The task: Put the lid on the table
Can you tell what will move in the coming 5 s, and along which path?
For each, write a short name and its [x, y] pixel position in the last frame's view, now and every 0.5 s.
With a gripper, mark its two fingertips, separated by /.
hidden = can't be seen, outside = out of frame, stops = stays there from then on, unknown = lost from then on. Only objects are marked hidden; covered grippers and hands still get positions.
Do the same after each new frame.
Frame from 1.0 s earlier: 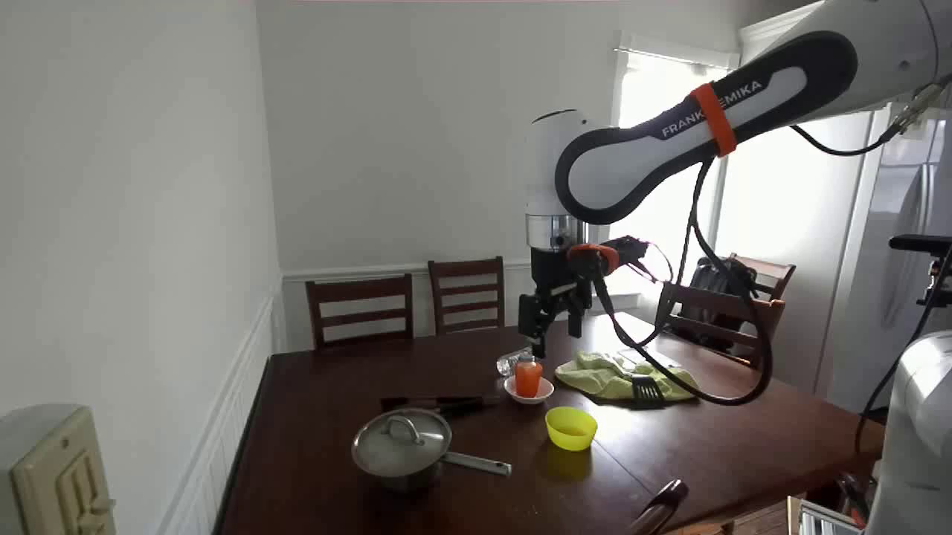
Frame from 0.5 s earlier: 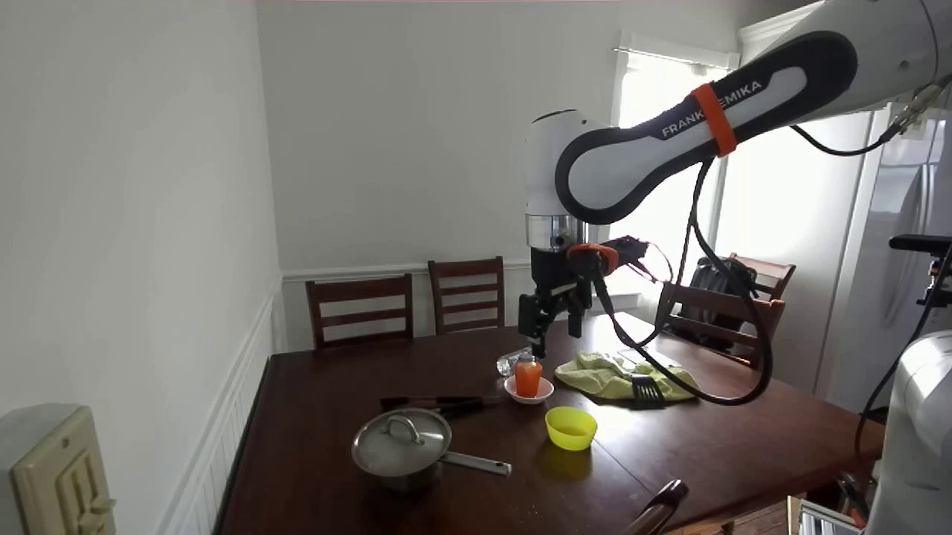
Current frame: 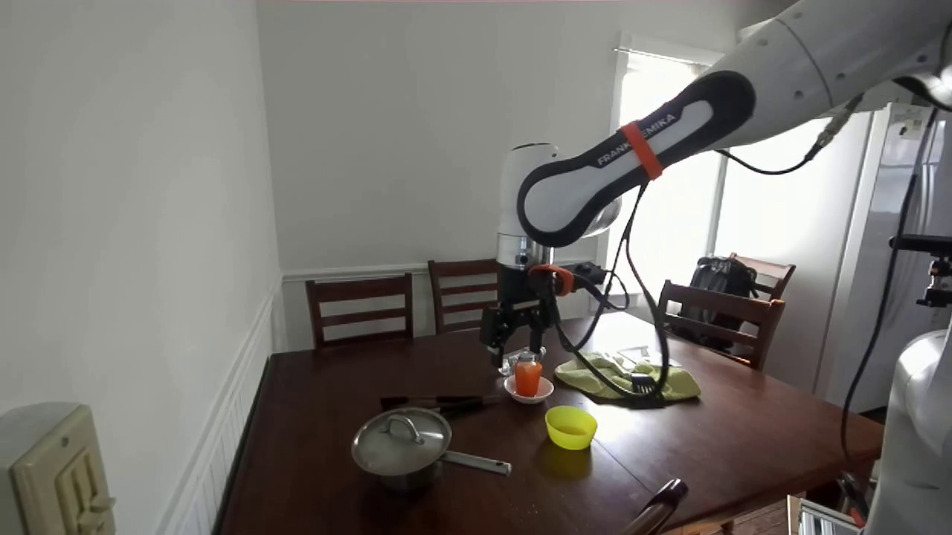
round pot lid with metal handle: [402, 441] [402, 441] [402, 441] [402, 441] [402, 441] [402, 441] [402, 441] [409, 422] [418, 400] [456, 373] [459, 373]
gripper: [535, 351]/[499, 364] [481, 364]/[451, 379] [424, 392]/[395, 413] [417, 392]/[389, 412] [417, 392]/[389, 413] [405, 405]/[377, 428] [400, 420]/[386, 432] [400, 416]/[396, 420] [409, 384]/[405, 388] [459, 351]/[455, 353] [457, 351]/[452, 352]

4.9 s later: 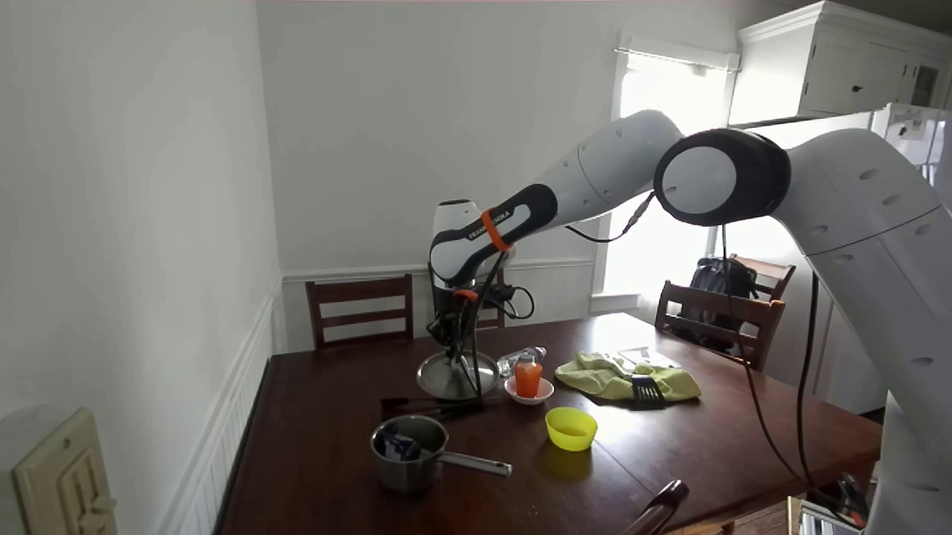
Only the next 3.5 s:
gripper: [456, 353]/[452, 355] [464, 349]/[459, 350] [463, 354]/[458, 354] [469, 350]/[465, 349] [463, 360]/[459, 359] [466, 354]/[462, 352] [467, 366]/[463, 364] [474, 374]/[461, 369]

